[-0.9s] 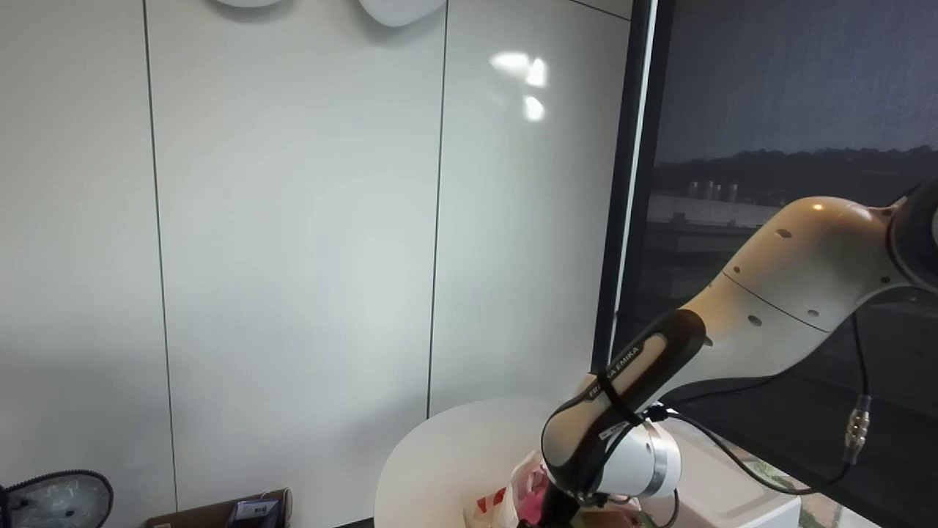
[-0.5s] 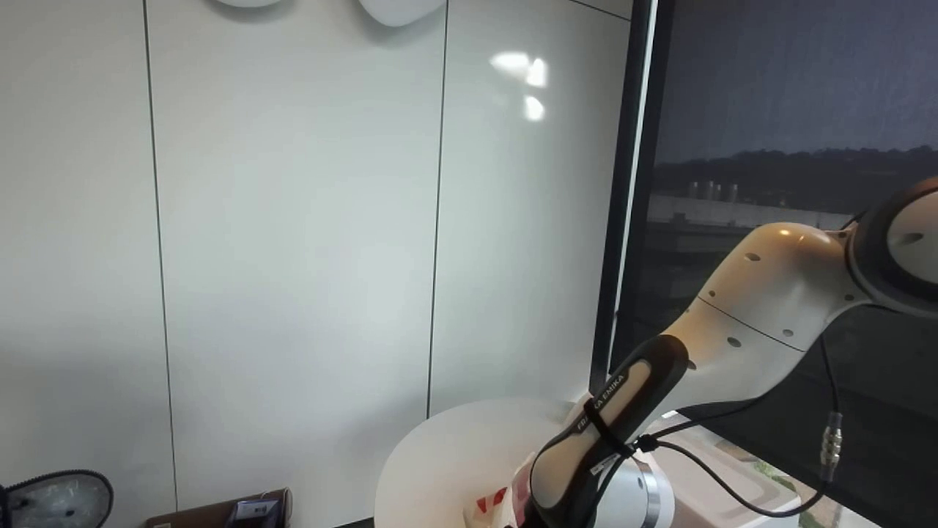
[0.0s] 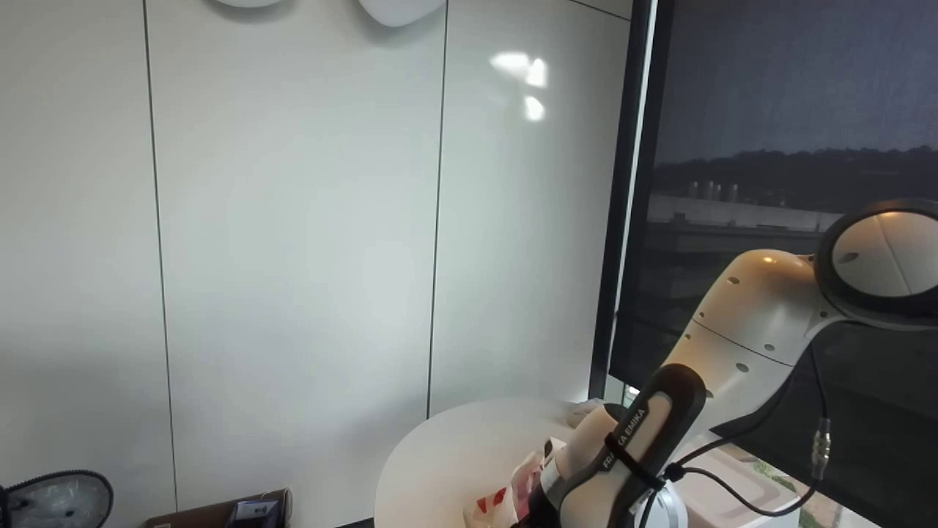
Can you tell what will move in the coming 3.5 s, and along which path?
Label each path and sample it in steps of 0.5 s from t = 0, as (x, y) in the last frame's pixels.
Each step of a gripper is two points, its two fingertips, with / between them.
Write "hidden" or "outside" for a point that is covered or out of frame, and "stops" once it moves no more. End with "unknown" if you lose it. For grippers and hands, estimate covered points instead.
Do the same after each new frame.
gripper: outside outside outside outside (560, 494)/(553, 490) (565, 443)/(556, 436) (601, 444)/(568, 429) (632, 445)/(588, 432)

